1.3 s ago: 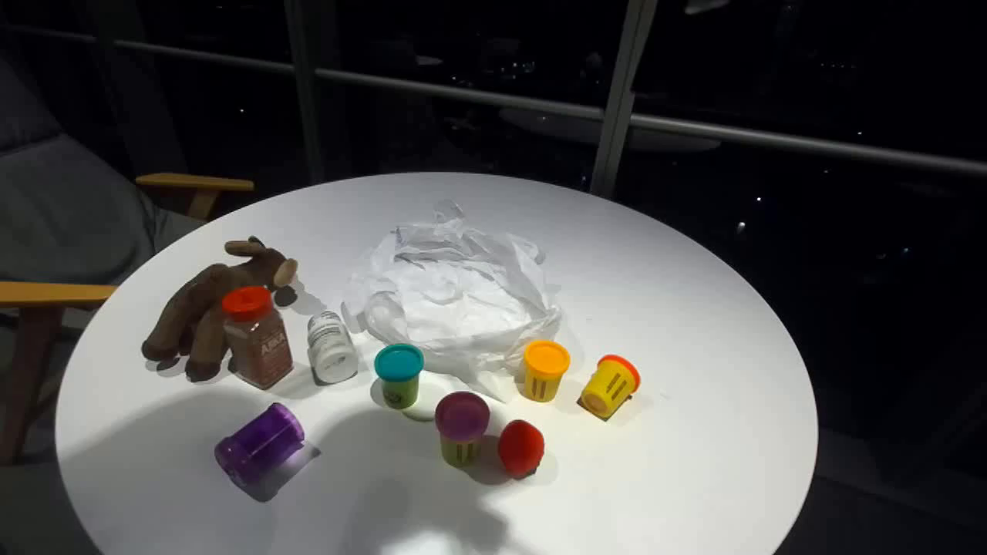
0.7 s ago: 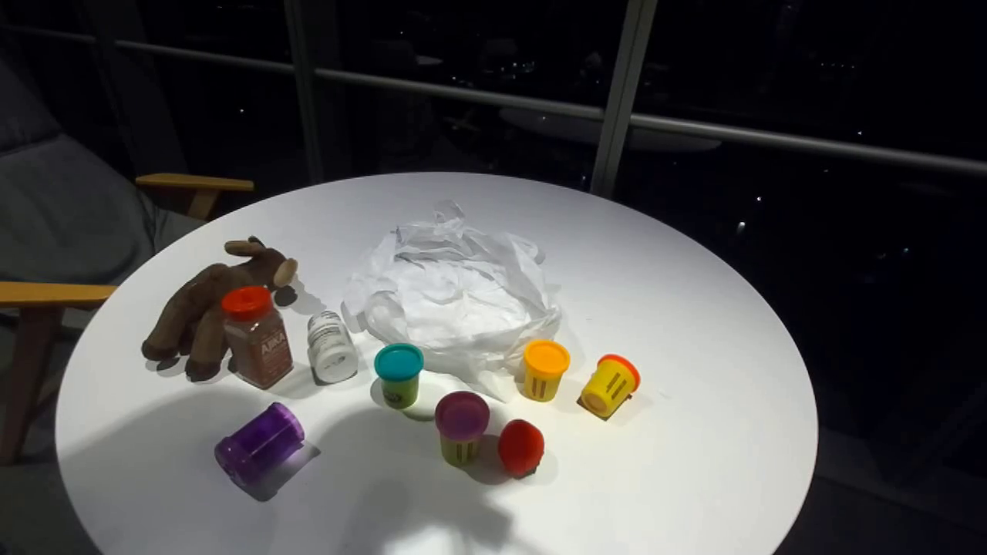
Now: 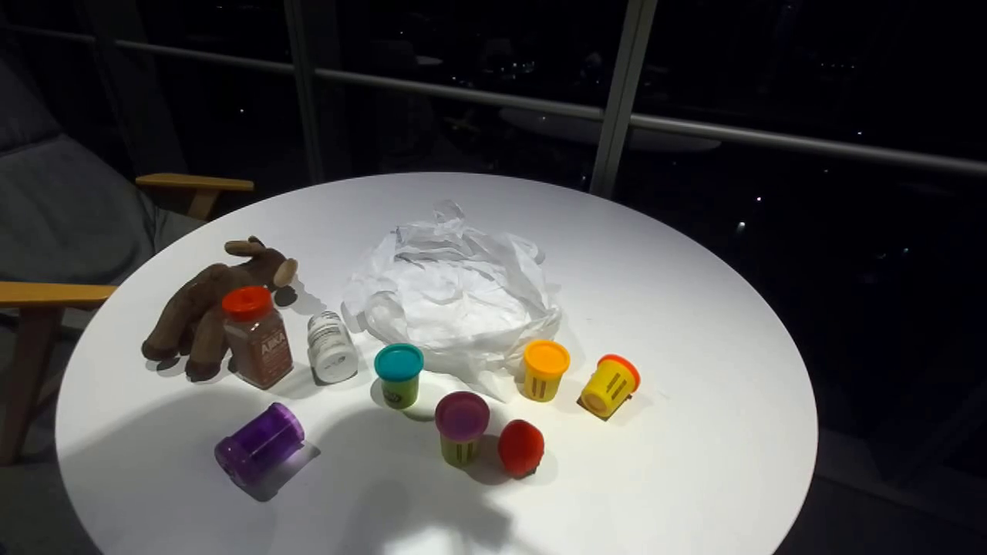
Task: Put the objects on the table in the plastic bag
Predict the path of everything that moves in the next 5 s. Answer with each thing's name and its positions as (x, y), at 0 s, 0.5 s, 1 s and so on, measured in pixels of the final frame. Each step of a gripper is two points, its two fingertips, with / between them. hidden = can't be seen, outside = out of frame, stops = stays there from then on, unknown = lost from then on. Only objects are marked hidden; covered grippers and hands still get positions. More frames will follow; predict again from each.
yellow tub with red lid: (611, 385) (611, 385) (611, 385) (611, 385) (611, 385) (611, 385) (610, 385) (609, 384) (613, 350) (527, 273) (469, 272)
gripper: (670, 67)/(449, 23) (669, 159)/(506, 120) (695, 288)/(589, 247) (683, 354)/(596, 313) (703, 392)/(620, 349) (667, 402)/(593, 359) (624, 409)/(556, 366) (626, 403)/(575, 372) (634, 373)/(601, 354) (549, 268)/(519, 256) (478, 276)/(451, 265)

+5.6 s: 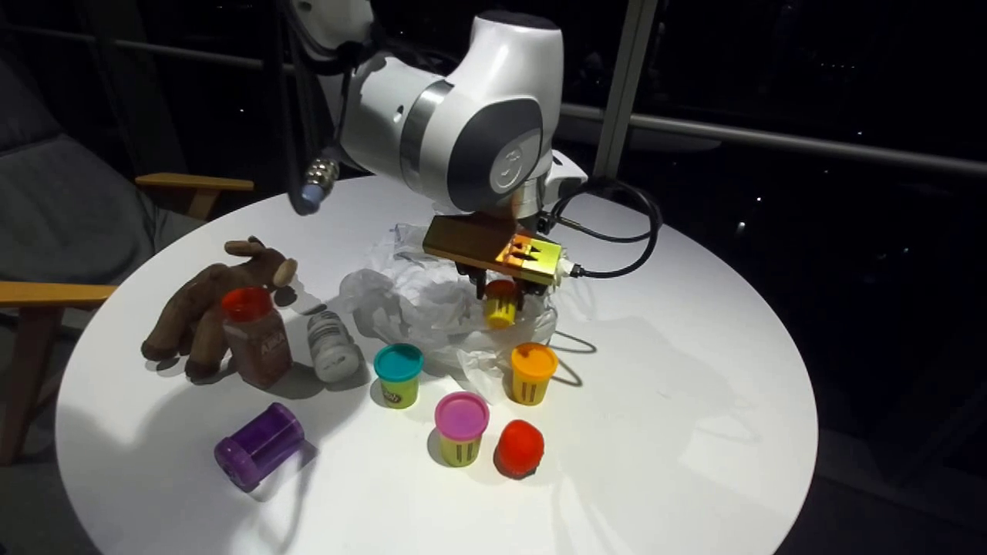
yellow tub with orange lid: (534, 373) (534, 373) (534, 373) (534, 373) (534, 373) (534, 373) (535, 369) (537, 363) (538, 358) (510, 332) (481, 307)
gripper: (517, 306)/(484, 298) (512, 260)/(452, 245) (553, 231)/(471, 216) (575, 335)/(484, 317) (579, 365)/(494, 349) (559, 392)/(479, 375) (570, 369)/(493, 356) (556, 365)/(519, 359) (560, 352)/(523, 346) (560, 350)/(519, 343) (508, 302)/(470, 298)

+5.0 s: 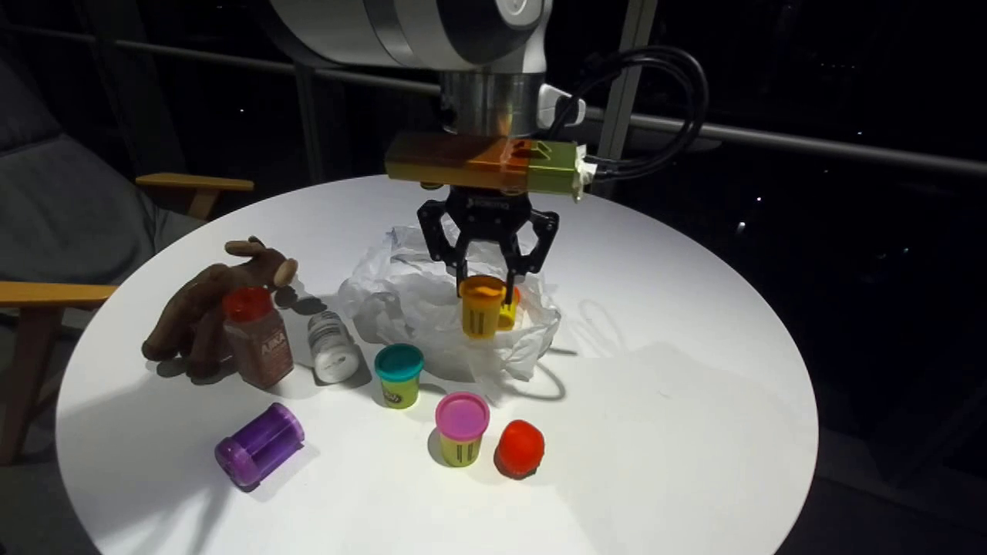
yellow tub with orange lid: (481, 307) (488, 308) (499, 322) stops
yellow tub with teal lid: (399, 375) (399, 375) (399, 375) (399, 375) (399, 375) (399, 375) (399, 375) (399, 375) (399, 375) (410, 364) (424, 313)
gripper: (508, 302)/(470, 298) (497, 290)/(464, 287) (520, 328)/(487, 325) (545, 288)/(481, 283) (527, 270)/(452, 258) (451, 334)/(372, 308) (415, 368)/(336, 344) (415, 385)/(337, 364) (430, 379)/(358, 363) (430, 378)/(389, 372) (441, 294)/(402, 292)

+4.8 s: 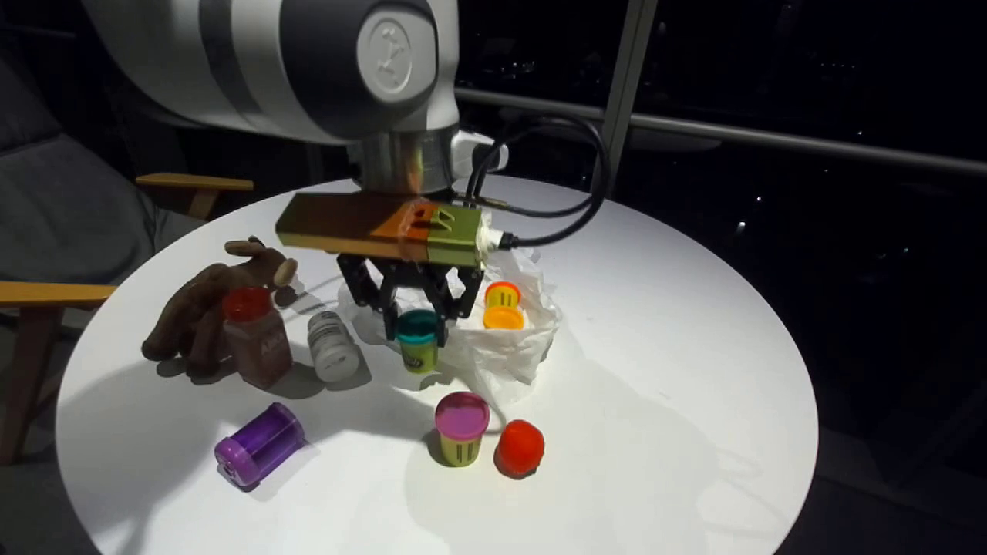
yellow tub with teal lid: (418, 341) (432, 271) (437, 288) (440, 315) (443, 306) (446, 316) (446, 316) (446, 316) hidden hidden hidden
gripper: (439, 344)/(398, 340) (452, 253)/(413, 252) (466, 320)/(428, 315) (456, 315)/(420, 309) (462, 308)/(428, 303) (475, 310)/(418, 304) (509, 241)/(437, 235) (523, 250)/(431, 239) (482, 382)/(384, 359) (489, 406)/(396, 385) (484, 438)/(393, 415)

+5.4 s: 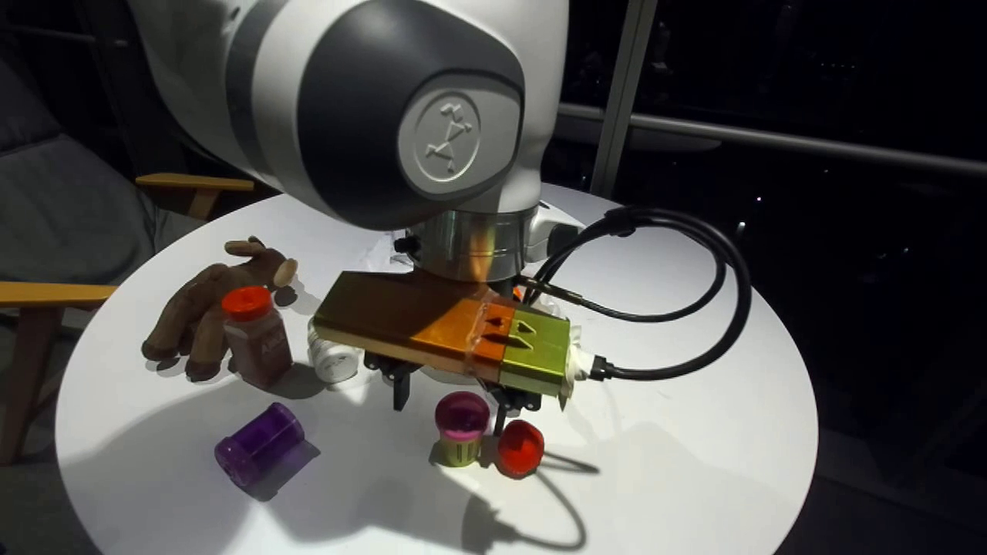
yellow tub with pink lid: (461, 427) (455, 421) (481, 351) (456, 253) (448, 270) (445, 281) (444, 281) (444, 281) hidden hidden hidden
gripper: (496, 429)/(405, 407) (476, 437)/(430, 426) (501, 362)/(457, 356) (477, 253)/(437, 252) (464, 275)/(431, 274) (468, 279)/(426, 277) (489, 229)/(428, 227) (538, 187)/(461, 183) (560, 350)/(466, 324) (520, 455)/(434, 423) (548, 448)/(463, 429)

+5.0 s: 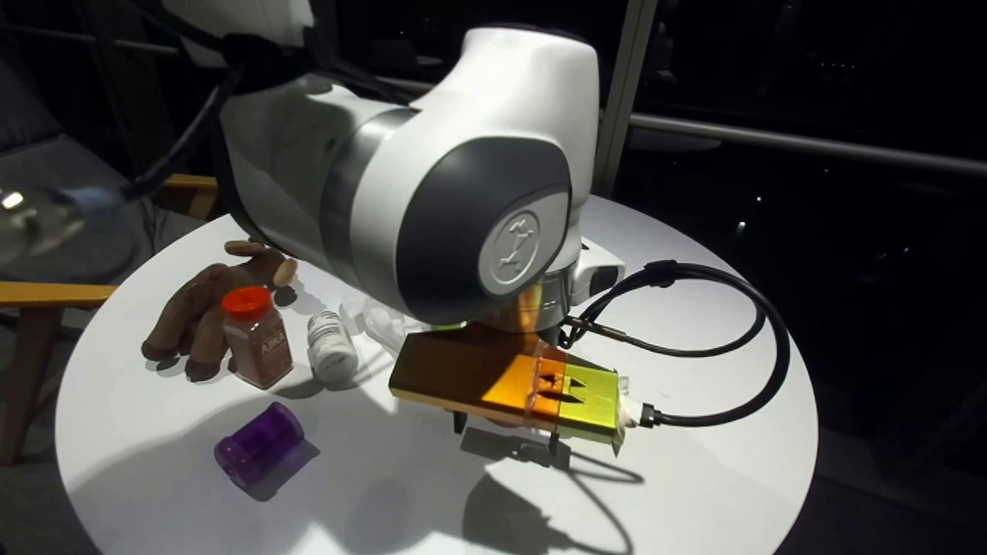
red toy strawberry: hidden (509, 409) (514, 410) (519, 411) (519, 414) (517, 435) (521, 450) (521, 450) stops
gripper: (548, 448)/(463, 429) (555, 419)/(474, 406) (538, 419)/(484, 410) (557, 416)/(490, 404) (578, 425)/(497, 409) (563, 436)/(503, 423) (538, 438)/(527, 435) (566, 427)/(510, 414) (572, 441)/(485, 417) (560, 461)/(488, 439) (548, 470)/(506, 455)

